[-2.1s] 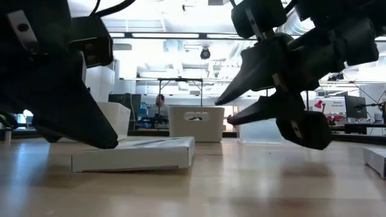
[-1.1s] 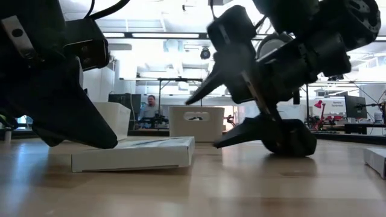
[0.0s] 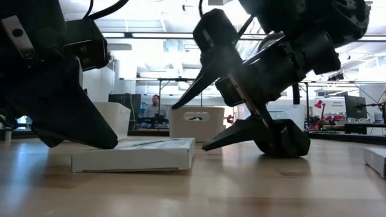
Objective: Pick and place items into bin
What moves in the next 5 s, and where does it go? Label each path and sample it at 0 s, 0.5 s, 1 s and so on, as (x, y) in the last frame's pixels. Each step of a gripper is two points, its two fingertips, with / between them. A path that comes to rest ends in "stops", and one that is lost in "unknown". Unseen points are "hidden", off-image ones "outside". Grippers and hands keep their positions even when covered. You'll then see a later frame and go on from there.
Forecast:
white flat box with cable picture: (135, 153) (135, 153) (134, 153) (131, 150) (130, 143) (139, 138) (165, 130) (191, 112) (216, 56) (254, 57) (272, 62)
robot's left gripper: (98, 153)/(97, 150) (100, 152)/(99, 149) (101, 148)/(100, 146) (99, 147)/(98, 144) (97, 144)/(95, 142) (104, 130)/(101, 126) (110, 109)/(108, 105) (102, 95)/(100, 92) (98, 103)/(96, 101) stops
robot's right gripper: (184, 143)/(210, 177) (172, 142)/(202, 170) (162, 132)/(190, 161) (158, 124)/(180, 151) (157, 122)/(169, 138) (157, 120)/(163, 128) (166, 126)/(171, 132) (193, 92)/(197, 97) (215, 45)/(218, 50) (252, 44)/(255, 47) (275, 45)/(278, 47)

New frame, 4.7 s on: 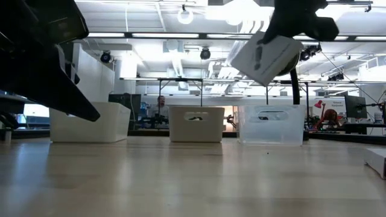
white flat box with cable picture: (267, 57) (276, 65) (282, 73) (280, 81) (278, 91) (273, 103) (270, 118) (270, 125) stops
robot's left gripper: (97, 105)/(95, 103) (98, 104)/(96, 102) (98, 103)/(97, 101) (98, 103)/(97, 101) (104, 99)/(103, 97) (107, 96)/(107, 94) (121, 99)/(122, 96) (122, 98)/(123, 95) (125, 93)/(126, 91) (172, 26)/(171, 19) outside
robot's right gripper: (264, 44)/(267, 47) (277, 48)/(281, 50) (280, 69)/(284, 71) (282, 71)/(284, 73) (281, 79)/(283, 81) (275, 89)/(278, 91) (270, 83)/(276, 89) (267, 55)/(270, 64) (294, 49)/(295, 60) (344, 34)/(341, 50) outside

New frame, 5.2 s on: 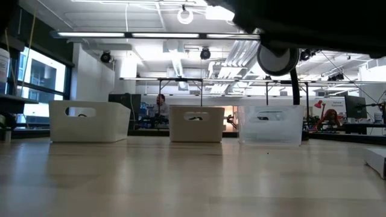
white flat box with adapter picture: (379, 161) (379, 161) (381, 165) (369, 164) (365, 162) (367, 161) (371, 160) (373, 160) (370, 160) (368, 162) (382, 160)
robot's left gripper: outside outside outside outside (369, 164)/(379, 167) (375, 157)/(385, 159) outside outside outside outside outside

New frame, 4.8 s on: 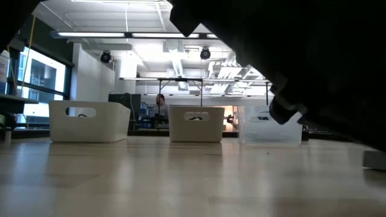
white flat box with adapter picture: (380, 160) (385, 160) (385, 159) (385, 159) (384, 159) (379, 161) (370, 164) (361, 166) (357, 168) (356, 166) (348, 159)

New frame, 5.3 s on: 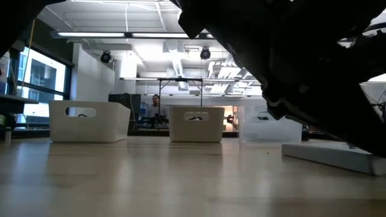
white flat box with adapter picture: (341, 156) (326, 151) (322, 151) (319, 151) (320, 151) (318, 151) (318, 151) (319, 151) (320, 151) (324, 149) (322, 147)
robot's left gripper: (374, 161)/(375, 161) (337, 157)/(337, 157) (316, 98)/(317, 98) (285, 117)/(285, 117) (289, 130)/(289, 130) (289, 125)/(289, 125) (281, 121)/(281, 121) (274, 126)/(274, 126) (275, 126)/(275, 126) (277, 134)/(277, 134) (275, 136)/(275, 137)
robot's right gripper: outside outside (362, 119)/(373, 141) (329, 107)/(339, 129) (341, 116)/(354, 139) (343, 124)/(357, 145) (341, 123)/(355, 143) (340, 121)/(353, 141) (340, 117)/(352, 137) (343, 116)/(358, 140) (352, 131)/(370, 154)

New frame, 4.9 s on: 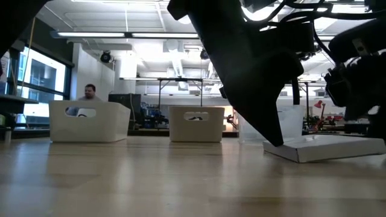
white flat box with adapter picture: (323, 148) (321, 146) (317, 134) (313, 131) (319, 120) (323, 115) (311, 97) (293, 34) (290, 25) (274, 58) (271, 79)
robot's left gripper: (275, 136)/(276, 136) (275, 137)/(275, 137) (274, 138)/(274, 138) (272, 100)/(272, 100) outside outside outside outside outside outside outside
robot's right gripper: (347, 122)/(364, 145) (336, 132)/(352, 156) (315, 127)/(321, 137) (315, 127)/(317, 132) (322, 116)/(323, 121) (326, 103)/(327, 108) (314, 91)/(315, 97) (294, 27)/(294, 34) (292, 14)/(292, 19) (278, 50)/(279, 54) (273, 74)/(274, 76)

